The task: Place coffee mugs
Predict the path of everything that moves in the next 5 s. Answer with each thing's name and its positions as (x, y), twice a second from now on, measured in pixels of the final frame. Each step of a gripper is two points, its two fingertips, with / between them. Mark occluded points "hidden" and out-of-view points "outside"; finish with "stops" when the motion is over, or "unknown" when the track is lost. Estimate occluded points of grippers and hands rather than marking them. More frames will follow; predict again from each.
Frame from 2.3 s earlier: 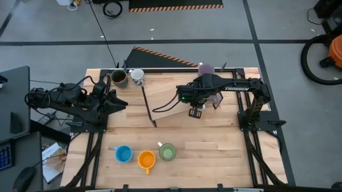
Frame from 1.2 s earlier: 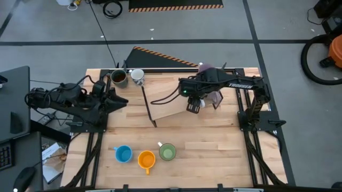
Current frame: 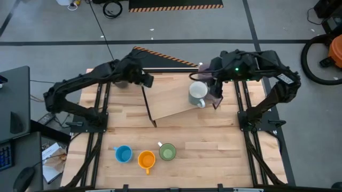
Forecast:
white patterned mug: (138, 77) (138, 77) (138, 77) (138, 77) (138, 77) (141, 73) (148, 74) (159, 81) (160, 90) (162, 91) hidden
robot's left gripper: (150, 78)/(153, 79) (144, 73)/(148, 74) (139, 72)/(144, 76) (141, 78)/(145, 81) (142, 80)/(143, 81) (144, 80)/(144, 81) (150, 72)/(150, 73) (160, 86)/(160, 87) (160, 96)/(160, 97) (163, 94)/(163, 97) (167, 91)/(168, 96)
robot's right gripper: (201, 80)/(204, 72) (201, 83)/(204, 74) (194, 83)/(197, 75) (189, 87)/(193, 79) (189, 86)/(193, 78) (189, 85)/(192, 78) (190, 85)/(193, 77) (190, 86)/(194, 78) (190, 89)/(193, 81) stops

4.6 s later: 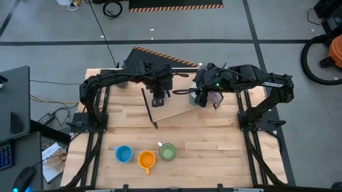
white patterned mug: (163, 90) hidden hidden hidden hidden (179, 82) (179, 82) (179, 82) (179, 82) (182, 82) (185, 81)
robot's left gripper: (164, 93)/(164, 97) (168, 90)/(169, 95) (174, 88)/(175, 93) (179, 84)/(180, 88) (185, 82)/(186, 87) (186, 79)/(187, 83) (172, 71)/(173, 75) (162, 78)/(163, 83) (169, 81)/(170, 88) (174, 83)/(175, 89) (178, 81)/(179, 88)

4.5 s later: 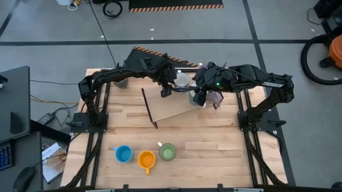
white patterned mug: (182, 82) (185, 81) (187, 80) (190, 79) stops
robot's left gripper: (174, 83)/(175, 89) (178, 81)/(179, 88) (180, 80)/(181, 86) (183, 78)/(184, 84) (183, 77)/(183, 84) (162, 73)/(164, 79) (145, 67)/(148, 72) (123, 74)/(129, 76) (123, 79)/(128, 82) (127, 78)/(131, 79) (130, 81)/(131, 81)

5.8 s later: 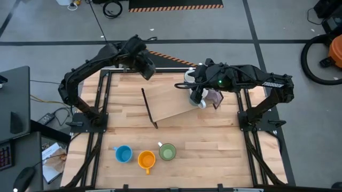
dark gray-green mug: (146, 67) (160, 85) (170, 83) (168, 85) (169, 84) (170, 84) (170, 84) (170, 84) (171, 84) stops
robot's left gripper: (150, 70)/(150, 70) (161, 87)/(162, 88) (171, 88)/(172, 89) (169, 89)/(170, 90) (169, 89)/(169, 91) (171, 87)/(173, 91) (173, 85)/(175, 89) (161, 75)/(162, 80) (157, 81)/(157, 86) (162, 81)/(163, 85) (165, 82)/(165, 87)

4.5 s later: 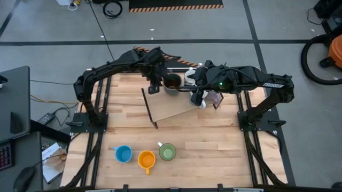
robot's left gripper: (162, 81)/(163, 85) (165, 82)/(165, 87) (161, 77)/(162, 82) (149, 100)/(149, 105) (137, 120)/(136, 126) (131, 140)/(131, 145) (127, 147)/(129, 151) (127, 152)/(131, 154) (130, 155)/(135, 156) (131, 156)/(134, 158) (132, 157)/(132, 158)
robot's right gripper: (184, 85)/(188, 77) (184, 85)/(188, 77) (184, 86)/(188, 79) (183, 92)/(186, 84) (170, 99)/(174, 92) (169, 117)/(173, 110) (171, 119)/(174, 111) (172, 127)/(172, 118) (174, 135)/(173, 126) (175, 138)/(173, 128) (173, 136)/(171, 127)

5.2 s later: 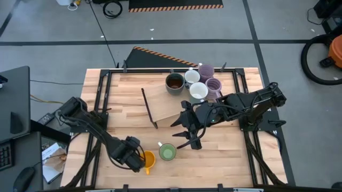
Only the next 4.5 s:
blue mug: hidden hidden (141, 93) (149, 91) (154, 90) stops
robot's left gripper: (131, 157)/(132, 158) (130, 133)/(131, 133) (140, 100)/(140, 100) (149, 91)/(150, 92) (156, 98)/(156, 98) (157, 97)/(157, 98) (158, 95)/(160, 100) (160, 85)/(162, 90) (163, 92)/(165, 97) (158, 132)/(158, 139)
robot's right gripper: (173, 136)/(171, 127) (173, 136)/(171, 127) (172, 129)/(171, 120) (168, 103)/(170, 95) (172, 103)/(174, 96) (179, 105)/(180, 97) (181, 104)/(183, 96) (182, 102)/(184, 94) (189, 132)/(187, 123) (195, 137)/(193, 128)

